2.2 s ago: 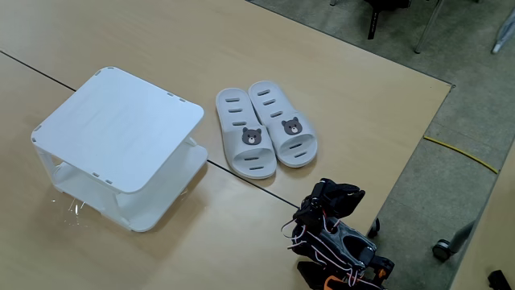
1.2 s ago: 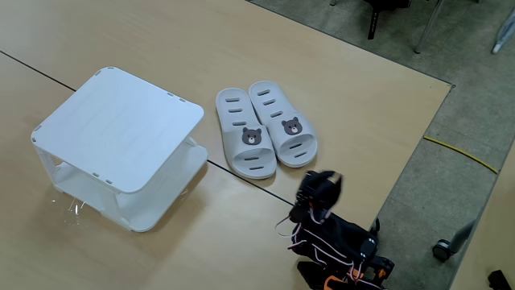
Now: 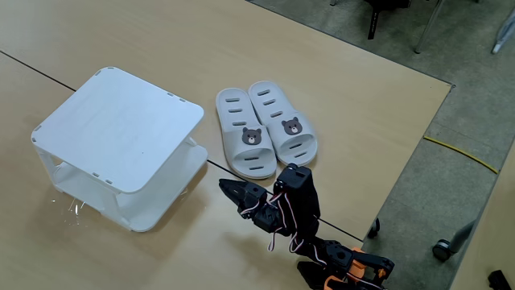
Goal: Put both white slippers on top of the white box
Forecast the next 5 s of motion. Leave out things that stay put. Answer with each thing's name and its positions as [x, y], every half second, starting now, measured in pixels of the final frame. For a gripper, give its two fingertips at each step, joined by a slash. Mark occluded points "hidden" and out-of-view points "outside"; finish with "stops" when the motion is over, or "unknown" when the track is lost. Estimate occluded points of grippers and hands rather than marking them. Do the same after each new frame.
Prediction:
white slipper with bear face: [245, 134] [245, 134] [245, 134] [245, 134] [244, 131] [242, 129] [242, 130] [240, 125] [239, 99] [242, 62] [243, 43]
black robot gripper: [220, 179]/[219, 184] [232, 182]/[231, 186] [259, 168]/[260, 172] [254, 151]/[250, 162] [245, 134]/[243, 147] [251, 140]/[245, 155] [249, 126]/[245, 148] [245, 116]/[243, 140] [246, 90]/[243, 106] [251, 51]/[246, 63] [254, 31]/[249, 44]

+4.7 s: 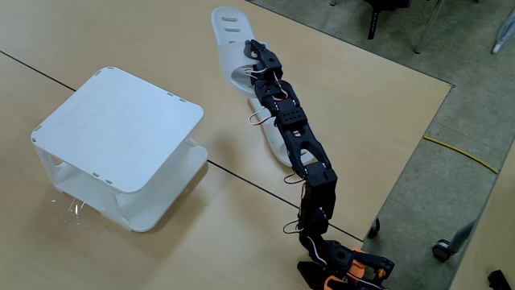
white slipper with bear face: [242, 53] [244, 35] [140, 94] [122, 110] [104, 126] [98, 138] [98, 145] stops
black robot gripper: [252, 40]/[247, 53] [255, 25]/[250, 39] [158, 79]/[158, 92] [137, 94]/[139, 107] [116, 109]/[120, 123] [107, 119]/[115, 138] [110, 124]/[122, 150] [134, 125]/[142, 152] [184, 109]/[185, 126] [234, 107]/[230, 111] [238, 157]/[236, 164]

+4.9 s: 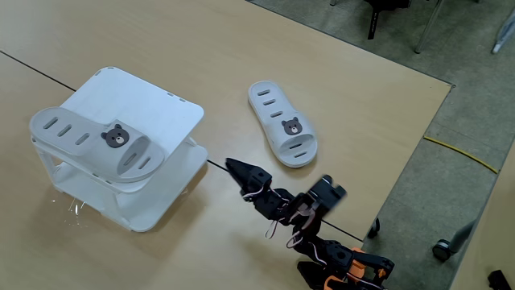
white slipper with bear face: [283, 124] [283, 124] [282, 123] [282, 123] [280, 122] [283, 91] [287, 61] [292, 35] [209, 67] [161, 97] [147, 100]
black robot gripper: [227, 158]/[225, 164] [283, 154]/[281, 164] [293, 144]/[290, 157] [291, 126]/[286, 142] [286, 113]/[284, 132] [291, 80]/[288, 98] [295, 47]/[292, 63] [299, 19]/[296, 35] [211, 49]/[212, 67] [160, 79]/[164, 99] [144, 83]/[150, 105]

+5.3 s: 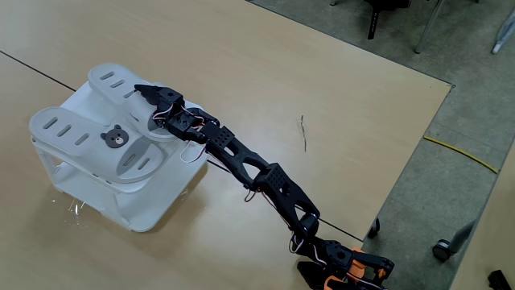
black robot gripper: [134, 85]/[141, 109] [134, 87]/[142, 113] [133, 90]/[141, 115] [136, 95]/[144, 119] [141, 98]/[149, 123] [146, 97]/[154, 126] [178, 95]/[180, 116] [216, 92]/[212, 103] [295, 122]/[286, 122] [339, 173]/[347, 176] [361, 185]/[367, 188]

